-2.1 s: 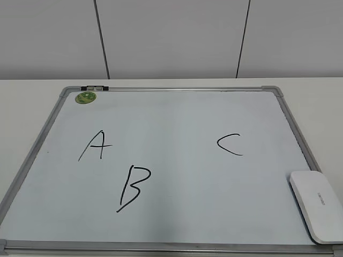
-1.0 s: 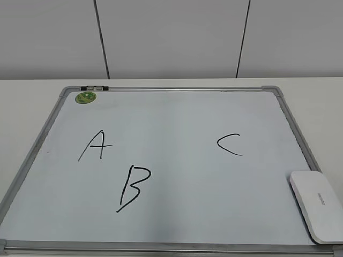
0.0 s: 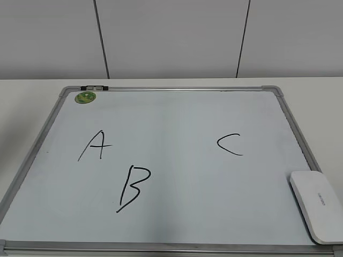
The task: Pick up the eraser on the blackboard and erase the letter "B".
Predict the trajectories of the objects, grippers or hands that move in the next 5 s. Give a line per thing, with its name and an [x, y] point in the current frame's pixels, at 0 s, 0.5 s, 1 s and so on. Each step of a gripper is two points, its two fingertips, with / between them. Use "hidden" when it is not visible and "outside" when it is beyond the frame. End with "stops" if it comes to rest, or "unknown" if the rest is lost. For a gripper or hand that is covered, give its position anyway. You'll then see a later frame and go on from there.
left gripper: outside [20, 138]/[2, 139] [33, 150]/[16, 150] [36, 155]/[25, 155] [35, 155]/[29, 155] stops
right gripper: outside outside outside outside outside outside outside outside outside [318, 192]/[342, 187] [305, 200]/[342, 193]

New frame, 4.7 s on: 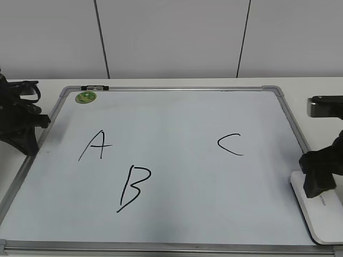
white eraser: [319, 207] [319, 207] [319, 207] [320, 201] [316, 184] [279, 160] [214, 158] [174, 166] [161, 171] [145, 186] [131, 203]
right gripper: [309, 198]/[342, 191] [303, 202]/[342, 194] [301, 209]/[342, 201] [301, 206]/[342, 198] [297, 189]/[341, 180] [259, 168]/[303, 155] [194, 168]/[231, 149] [157, 175]/[188, 154] [147, 181]/[176, 160] [129, 198]/[158, 172] [112, 218]/[141, 187]

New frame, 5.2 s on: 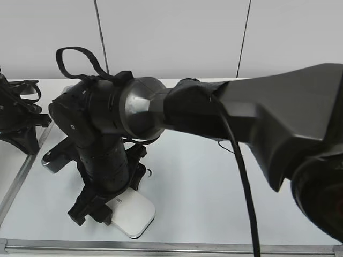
white eraser: [126, 209] [122, 207] [151, 175] [170, 156] [181, 121] [206, 85] [255, 77] [278, 100] [301, 123] [305, 140] [299, 146]
right gripper: [107, 224]/[135, 192] [103, 222]/[131, 190] [136, 187]/[162, 161] [155, 166]/[182, 144] [165, 130]/[193, 110] [189, 92]/[219, 74] [236, 83]/[270, 69] [259, 104]/[295, 94] [282, 125]/[320, 119] [287, 141]/[324, 138] [281, 148]/[318, 145]

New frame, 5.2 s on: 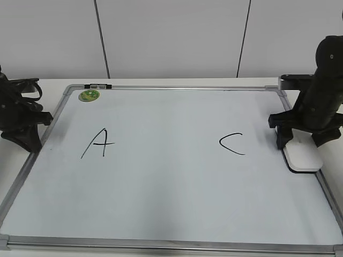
left gripper: [39, 152]/[32, 153] [39, 151]/[32, 152] [44, 128]/[28, 129] [38, 80]/[15, 82] outside outside outside outside outside outside outside
right gripper: [280, 149]/[317, 146] [279, 123]/[314, 123] [291, 98]/[328, 97] [322, 55]/[340, 54] outside outside outside outside outside outside outside

